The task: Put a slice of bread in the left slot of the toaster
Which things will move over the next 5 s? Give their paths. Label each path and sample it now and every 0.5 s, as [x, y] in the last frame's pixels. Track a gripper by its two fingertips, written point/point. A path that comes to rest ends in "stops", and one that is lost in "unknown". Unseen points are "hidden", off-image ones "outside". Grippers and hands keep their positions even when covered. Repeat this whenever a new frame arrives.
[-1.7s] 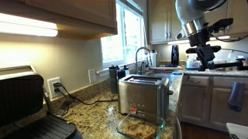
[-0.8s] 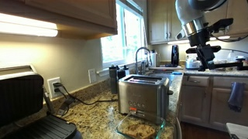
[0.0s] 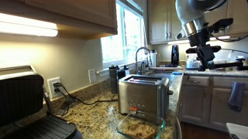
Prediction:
gripper: [206, 66]/[212, 69] [206, 66]/[212, 69] [206, 67]/[212, 70] [208, 69]/[216, 72] [210, 71]/[223, 75] [211, 74]/[228, 80] [209, 75]/[228, 81] [208, 78]/[229, 85] [202, 81]/[224, 90] [198, 83]/[219, 93] [197, 87]/[220, 98]

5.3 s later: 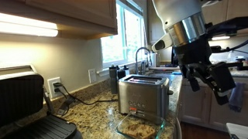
gripper: [197, 91]/[221, 103] [196, 97]/[223, 112] [190, 100]/[218, 117] [186, 102]/[211, 119] [186, 102]/[211, 119] [184, 105]/[207, 123] [177, 109]/[198, 129] [173, 114]/[192, 134] [168, 117]/outside [161, 122]/outside [155, 126]/outside

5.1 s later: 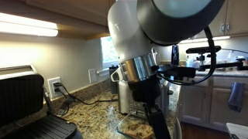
bread slice: [139, 131] [139, 131] [139, 131] [139, 131] [139, 131] [139, 131] [139, 131] [139, 131] [139, 131] [137, 132] [133, 135]
gripper: [154, 127]/outside [149, 128]/outside [144, 128]/outside [143, 128]/outside [141, 127]/outside [138, 127]/outside [137, 129]/outside [135, 128]/outside [135, 131]/outside [135, 135]/outside [134, 135]/outside

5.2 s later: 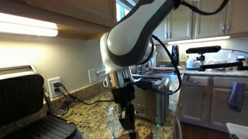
bread slice: [131, 136] [127, 137] [123, 133] [125, 126] [127, 118] [129, 112] [132, 106] [133, 100] [134, 96] [133, 91] [132, 86]
gripper: [134, 135]/[134, 137] [132, 135]/[131, 137] [127, 126]/[126, 128] [128, 121]/[127, 123] [131, 112]/[131, 113] [135, 105]/[134, 106] [137, 100]/[137, 101] [138, 93]/[138, 94] [139, 89]/[138, 89] [138, 86]/[137, 87] [137, 80]/[137, 80]

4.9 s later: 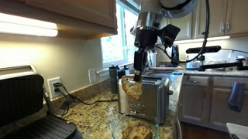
bread slice: [132, 87] [132, 83] [132, 79] [132, 77] [133, 75] [135, 74] [138, 72] [140, 71] [141, 71] [142, 72] [143, 73]
gripper: [137, 81]/[137, 82] [138, 77]/[137, 77] [137, 74]/[137, 74] [137, 72]/[136, 72] [138, 71]/[137, 71] [140, 69]/[139, 69] [143, 68]/[142, 68] [145, 67]/[144, 67] [145, 67]/[144, 67] [147, 68]/[146, 68] [147, 69]/[146, 69]

